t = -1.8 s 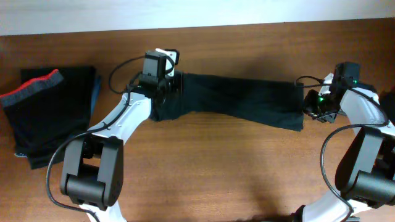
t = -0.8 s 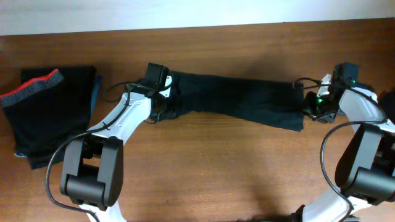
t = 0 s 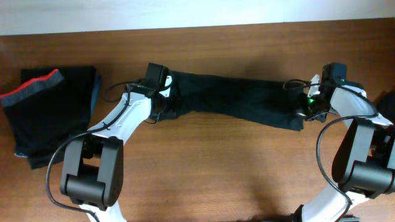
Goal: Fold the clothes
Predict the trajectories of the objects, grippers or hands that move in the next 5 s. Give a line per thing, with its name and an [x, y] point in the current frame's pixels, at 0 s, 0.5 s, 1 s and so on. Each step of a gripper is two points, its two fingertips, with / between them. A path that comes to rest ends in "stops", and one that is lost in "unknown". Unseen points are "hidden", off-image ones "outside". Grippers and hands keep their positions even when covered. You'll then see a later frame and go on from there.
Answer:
dark green garment: [230, 99] [230, 98] [231, 97] [231, 97] [231, 97] [231, 97] [231, 99] [238, 100] [228, 99] [224, 99] [223, 99]
robot's left gripper: [167, 109]/[172, 109] [167, 109]/[172, 109] [167, 109]/[172, 109] [165, 108]/[172, 109] [161, 107]/[170, 107] [161, 107]/[170, 107] [161, 106]/[169, 106] [159, 95]/[167, 96] stops
robot's right gripper: [296, 114]/[296, 114] [303, 105]/[303, 105] [299, 97]/[311, 102] [298, 103]/[310, 110] [294, 101]/[307, 109] [295, 97]/[302, 101] [299, 104]/[299, 104] [316, 93]/[316, 93] [262, 90]/[262, 90] [243, 93]/[244, 93] [243, 93]/[244, 93]

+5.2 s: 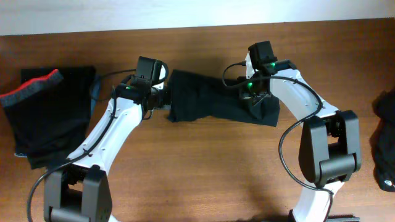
robot's right gripper: [243, 93]/[244, 93] [237, 94]/[241, 93] [236, 90]/[242, 89] [257, 89]/[263, 90] [244, 109]/[249, 109] [246, 118]/[251, 118] [244, 98]/[254, 97] [238, 101]/[247, 100] [240, 104]/[247, 103] [238, 105]/[244, 104] [243, 116]/[243, 116]

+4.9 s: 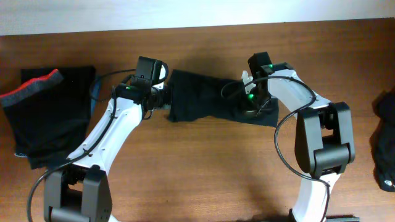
robot's right gripper: [244, 113]/[244, 113] [233, 120]/[233, 120] [236, 101]/[241, 100] [250, 83]/[259, 82] [246, 87]/[256, 85] [239, 90]/[251, 88] [239, 92]/[247, 90] [242, 91]/[244, 90] [236, 85]/[239, 84] [231, 91]/[243, 88] [229, 86]/[245, 83]

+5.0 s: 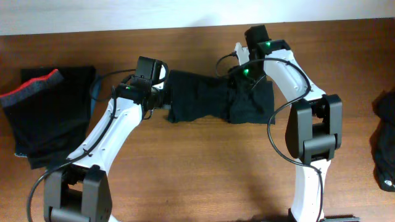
dark green garment: [222, 97] [222, 97] [222, 97] [222, 98] [222, 98] [222, 98] [221, 99] [203, 100] [176, 100] [172, 101] [171, 102]
robot's left gripper: [159, 97]/[167, 97] [159, 97]/[167, 97] [159, 97]/[167, 97] [159, 97]/[167, 97] [154, 94]/[173, 95] [162, 99]/[178, 97] [177, 98]/[181, 98] [162, 102]/[162, 102] [137, 90]/[137, 90] [115, 101]/[124, 99] [112, 102]/[128, 99]
robot's right gripper: [229, 86]/[245, 83] [233, 91]/[239, 90] [233, 80]/[234, 80] [220, 86]/[227, 84] [248, 84]/[263, 83] [273, 91]/[289, 92] stops

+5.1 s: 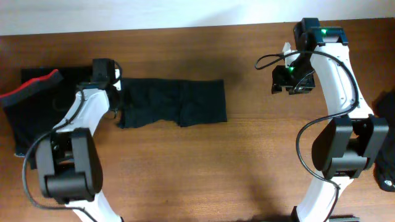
dark green garment: [171, 102] [172, 101] [169, 102] [163, 102] [180, 104] [190, 104] [198, 106] stops
robot's left gripper: [114, 104]/[130, 101] [130, 101]/[136, 100] [131, 105]/[131, 105] [127, 92]/[127, 92] [164, 88]/[164, 88] [194, 84]/[194, 84] [223, 96]/[227, 97] [192, 89]/[194, 89] [178, 99]/[183, 100] stops
robot's right gripper: [273, 92]/[289, 93] [272, 92]/[288, 93] [272, 92]/[288, 93] [272, 93]/[288, 94] [272, 95]/[288, 96] [272, 95]/[288, 96] [272, 96]/[288, 96] [265, 96]/[281, 96] [244, 97]/[260, 95] stops

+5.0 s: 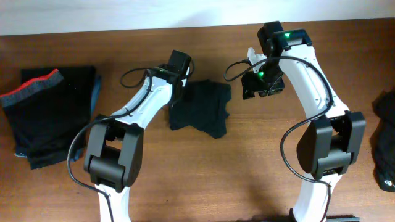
dark green garment: [200, 107] [199, 107] [192, 109] [183, 111] [175, 113] [168, 120] [165, 120] [170, 126] [175, 131] [193, 135] [193, 135]
robot's left gripper: [175, 98]/[185, 100] [177, 102]/[182, 103] [174, 107]/[174, 107] [164, 108]/[164, 108] [154, 104]/[155, 104] [146, 117]/[151, 117] [142, 119]/[152, 117] [139, 122]/[147, 122] [157, 153]/[164, 152] [174, 141]/[181, 141] [146, 108]/[155, 107]
robot's right gripper: [244, 98]/[260, 95] [244, 98]/[260, 96] [244, 98]/[260, 96] [244, 98]/[260, 96] [244, 98]/[260, 96] [244, 98]/[260, 96] [244, 102]/[260, 100] [244, 104]/[260, 101] [244, 104]/[260, 102] [244, 104]/[260, 101] [224, 122]/[229, 120]

